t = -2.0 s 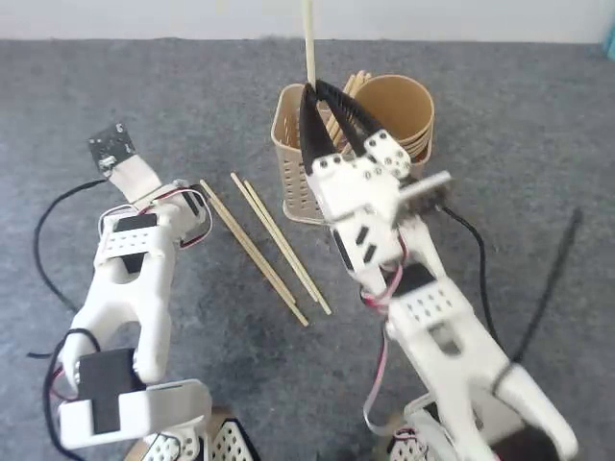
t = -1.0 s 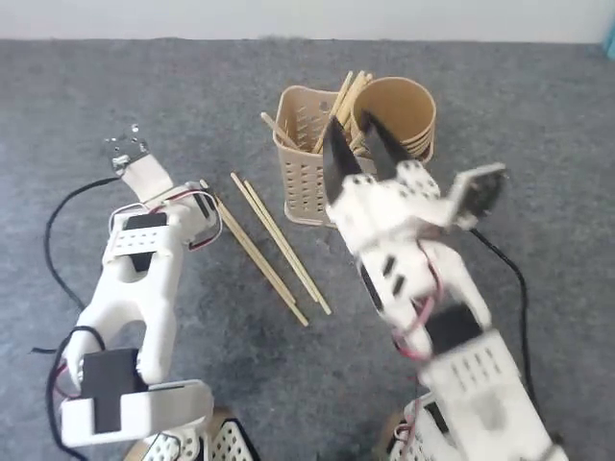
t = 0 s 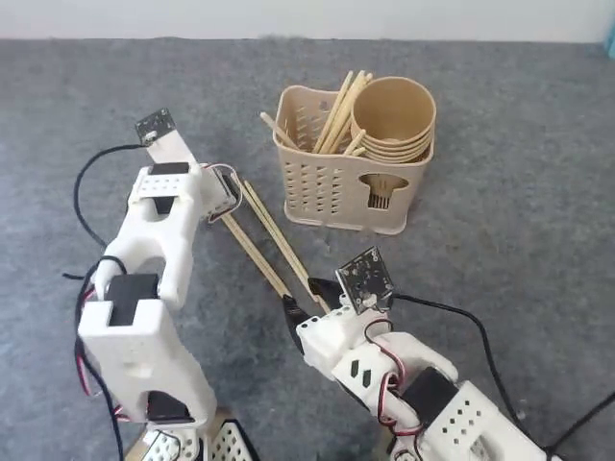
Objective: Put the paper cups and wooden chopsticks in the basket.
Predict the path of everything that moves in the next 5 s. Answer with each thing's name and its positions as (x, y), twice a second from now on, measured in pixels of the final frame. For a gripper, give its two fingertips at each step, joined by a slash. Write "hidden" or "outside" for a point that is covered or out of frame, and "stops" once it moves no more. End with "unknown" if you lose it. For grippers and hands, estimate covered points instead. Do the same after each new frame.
wooden chopstick: (256, 256) (245, 263) (234, 270) (214, 269) (181, 266) (170, 266) (168, 266) (168, 266) (174, 268) (169, 265) (151, 262)
wooden chopstick: (248, 241) (248, 242) (248, 243) (248, 243) (245, 239) (245, 239) (241, 243) (240, 255) stops
left gripper: (205, 204)/(221, 195) (200, 204)/(211, 199) (196, 205)/(202, 203) (182, 202)/(188, 200) (139, 202)/(145, 200) (125, 204)/(131, 201) (124, 206)/(129, 203) (126, 206)/(131, 204) (139, 201)/(145, 199) (133, 198)/(139, 195) (100, 209)/(106, 205)
right gripper: (285, 297)/(309, 280) (285, 299)/(309, 283) (285, 301)/(309, 286) (270, 295)/(291, 281) (254, 271)/(272, 259) (230, 246)/(249, 234) (230, 236)/(241, 230) (222, 192)/(227, 187) (285, 115)/(290, 112) (294, 116)/(304, 112) (237, 200)/(263, 190)

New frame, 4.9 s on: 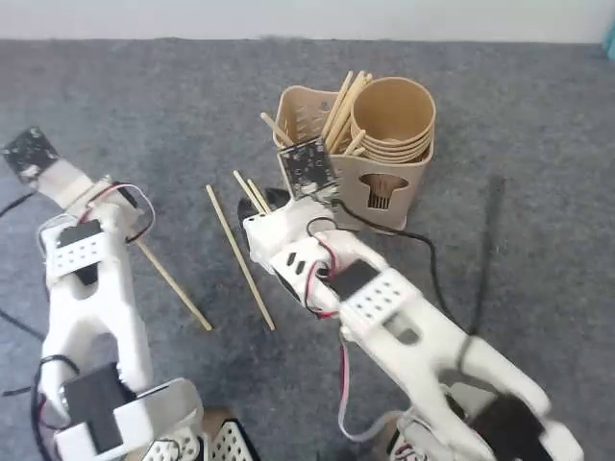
wooden chopstick: (155, 261) (134, 263) (133, 262) (133, 260) (133, 259) (142, 262) (143, 262) (146, 262) (148, 261) (145, 254) (139, 242)
wooden chopstick: (240, 257) (240, 257) (242, 259) (243, 260) (273, 258) (312, 229) (319, 149) (328, 95) (338, 85) (342, 104) (341, 142)
left gripper: (107, 206)/(112, 203) (76, 220)/(81, 215) (76, 219)/(80, 214) (75, 218)/(80, 213) (75, 217)/(80, 212) (86, 204)/(92, 200) (87, 200)/(93, 196) (91, 199)/(97, 195) (95, 197)/(101, 193) (92, 188)/(98, 184) (84, 174)/(91, 171)
right gripper: (241, 201)/(267, 189) (220, 199)/(244, 194) (220, 207)/(236, 203) (219, 216)/(229, 212) (229, 200)/(235, 196) (257, 150)/(267, 143) (294, 62)/(306, 57) (323, 4)/(337, 1) (341, 1)/(353, 0) (360, 67)/(373, 67) (379, 179)/(396, 178)

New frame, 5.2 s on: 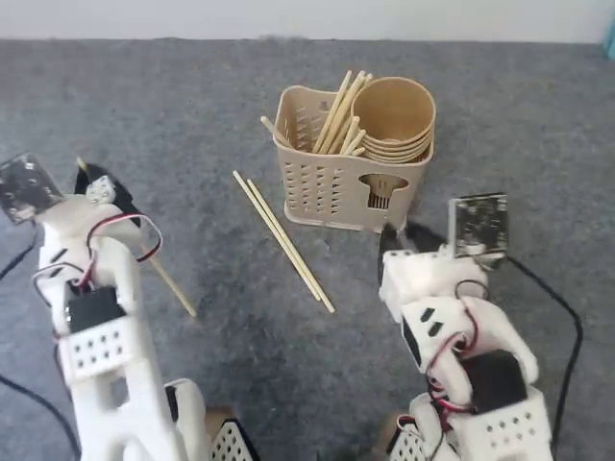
wooden chopstick: (136, 237) (182, 121) (275, 83) (320, 97) (336, 127) stops
wooden chopstick: (277, 235) (277, 235) (277, 235) (277, 235) (277, 235) (277, 235) (277, 235) (277, 235) (264, 241) (250, 253) (231, 267)
wooden chopstick: (291, 246) (291, 246) (291, 246) (291, 246) (291, 246) (291, 246) (291, 246) (290, 246) (285, 244) (277, 257) (272, 269)
left gripper: (81, 169)/(87, 165) (132, 61)/(144, 59) (246, 7)/(258, 7) (298, 0)/(328, 0) (259, 3)/(325, 4) (205, 143)/(247, 136) (215, 187)/(242, 177) (230, 188)/(249, 181) (230, 187)/(239, 183) (219, 191)/(225, 189) (202, 198)/(208, 196)
right gripper: (387, 224)/(406, 223) (351, 282)/(369, 277) (351, 279)/(370, 271) (352, 276)/(370, 269) (352, 277)/(370, 270) (344, 287)/(362, 280) (328, 279)/(345, 271) (318, 285)/(335, 276) (316, 287)/(333, 278) (314, 283)/(332, 275) (296, 280)/(313, 271)

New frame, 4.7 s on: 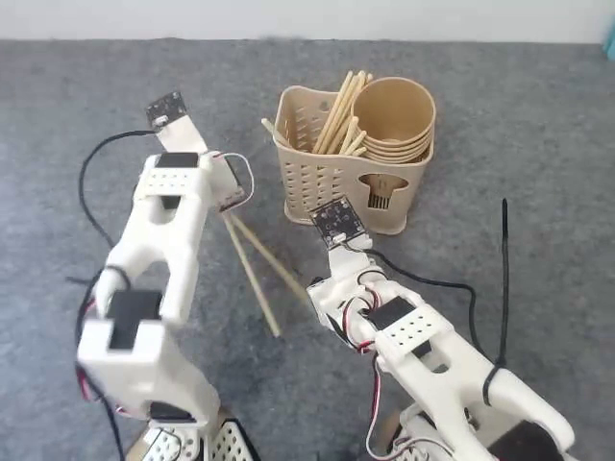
wooden chopstick: (244, 258) (222, 272) (195, 269) (165, 263) (157, 261) (155, 261) (160, 254) (170, 248) (181, 241) (191, 233) (196, 230)
wooden chopstick: (274, 263) (271, 273) (264, 275) (256, 276) (255, 276) (259, 280) (255, 271) (263, 217) (308, 146) (352, 75) (335, 82)
left gripper: (213, 194)/(219, 191) (194, 201)/(200, 199) (160, 203)/(165, 201) (121, 204)/(127, 201) (108, 205)/(114, 201) (105, 205)/(111, 201) (114, 197)/(120, 193) (126, 188)/(132, 184) (143, 177)/(150, 174) (160, 166)/(167, 163) (166, 161)/(173, 158)
right gripper: (313, 281)/(331, 274) (284, 279)/(301, 269) (263, 276)/(280, 266) (244, 273)/(261, 263) (244, 271)/(254, 265) (243, 269)/(250, 265) (237, 257)/(244, 252) (252, 208)/(262, 201) (303, 126)/(316, 122) (355, 45)/(371, 42) (324, 32)/(344, 24)

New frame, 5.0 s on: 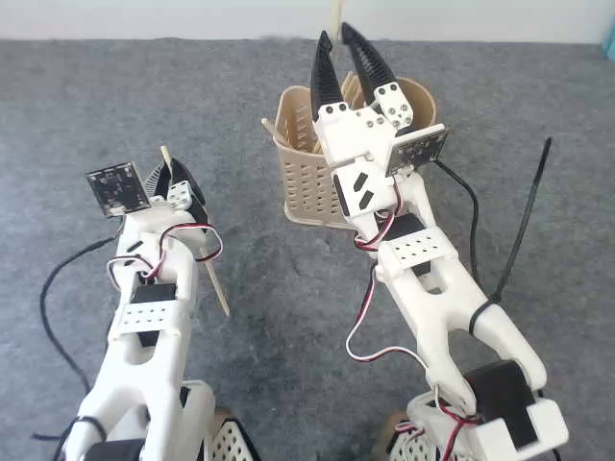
wooden chopstick: (196, 230) (196, 230) (142, 187) (184, 104) (255, 86) (303, 82) (320, 108) (328, 121) stops
wooden chopstick: (335, 82) (340, 141) stops
left gripper: (166, 161)/(173, 158) (166, 161)/(173, 158) (90, 130)/(98, 125) (124, 43)/(139, 37) (226, 16)/(238, 14) (291, 0)/(329, 0) (253, 9)/(331, 13) (147, 110)/(173, 112) (163, 204)/(169, 203) (185, 267)/(190, 265) (189, 287)/(195, 285)
right gripper: (324, 32)/(344, 24) (344, 89)/(367, 77) (398, 189)/(414, 187) (400, 213)/(405, 212) (400, 213)/(405, 212) (399, 214)/(404, 213) (399, 216)/(404, 216) (411, 235)/(416, 234) (421, 283)/(427, 281) (422, 304)/(428, 302) (423, 318)/(429, 315)

